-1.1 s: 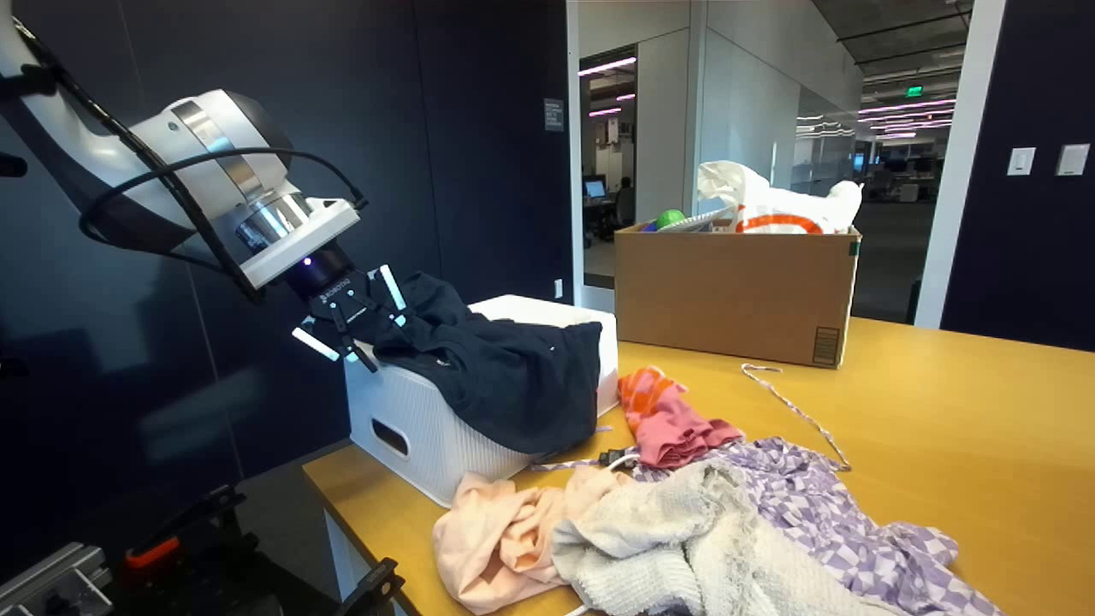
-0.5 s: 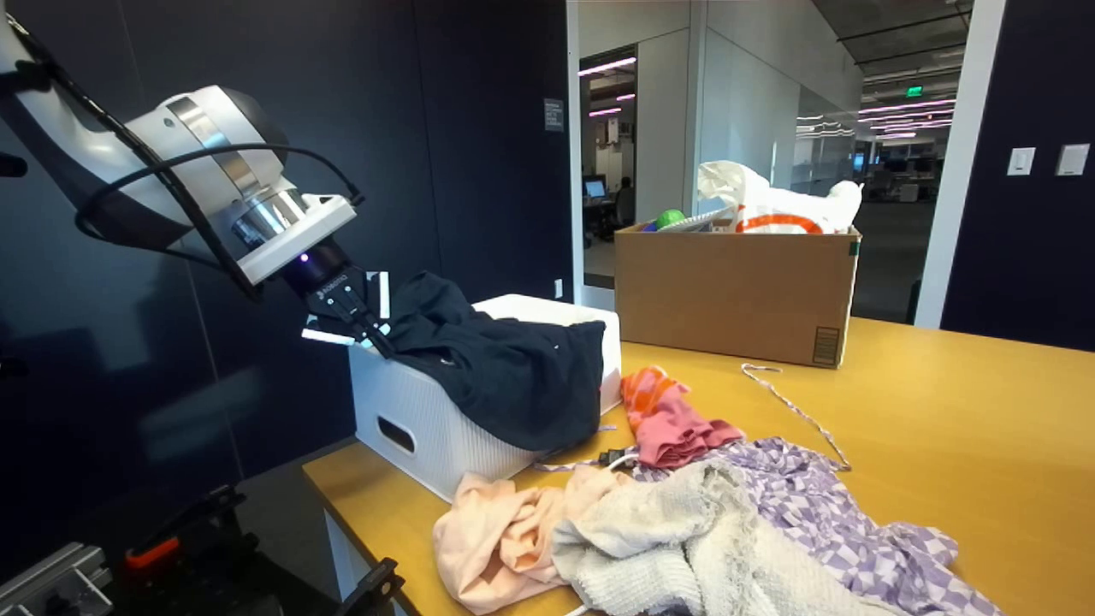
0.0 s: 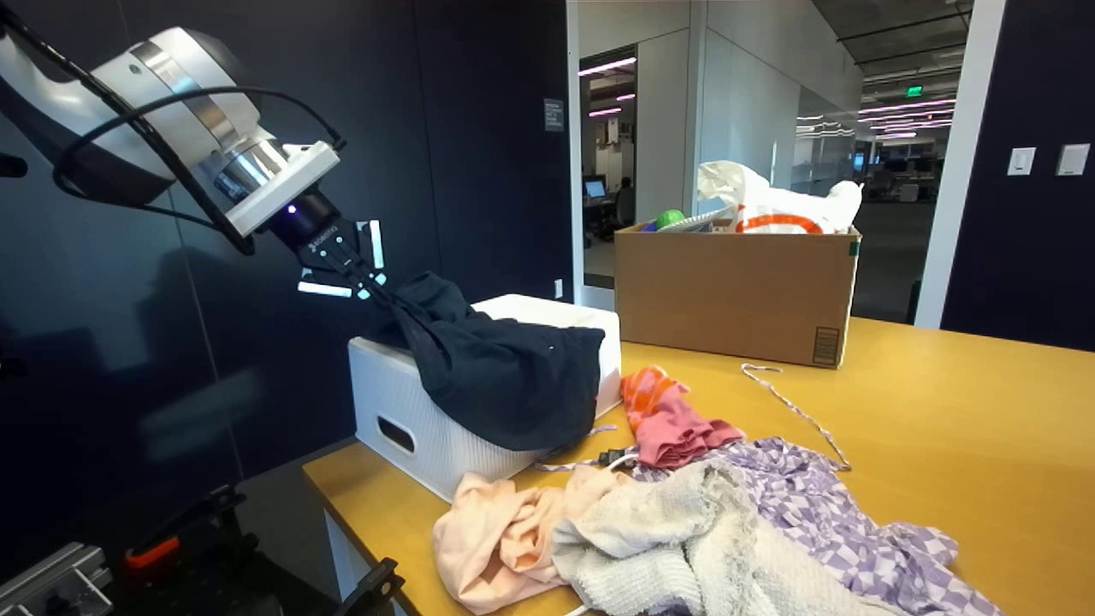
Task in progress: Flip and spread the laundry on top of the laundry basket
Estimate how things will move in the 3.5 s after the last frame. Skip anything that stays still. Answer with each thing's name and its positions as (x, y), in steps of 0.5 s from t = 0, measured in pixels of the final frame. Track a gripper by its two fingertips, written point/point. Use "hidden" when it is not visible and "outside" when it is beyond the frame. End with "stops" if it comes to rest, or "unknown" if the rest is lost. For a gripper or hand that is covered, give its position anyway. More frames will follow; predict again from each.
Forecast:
dark navy garment: (496, 359) (496, 345) (505, 325) (515, 316) (520, 328) (522, 345) stops
gripper: (394, 300)/(391, 303) (441, 231)/(438, 233) (516, 206)/(513, 209) (596, 202)/(587, 213) (614, 187)/(586, 221) (577, 134)/(537, 176) (505, 130)/(454, 166) (445, 160)/(392, 192)

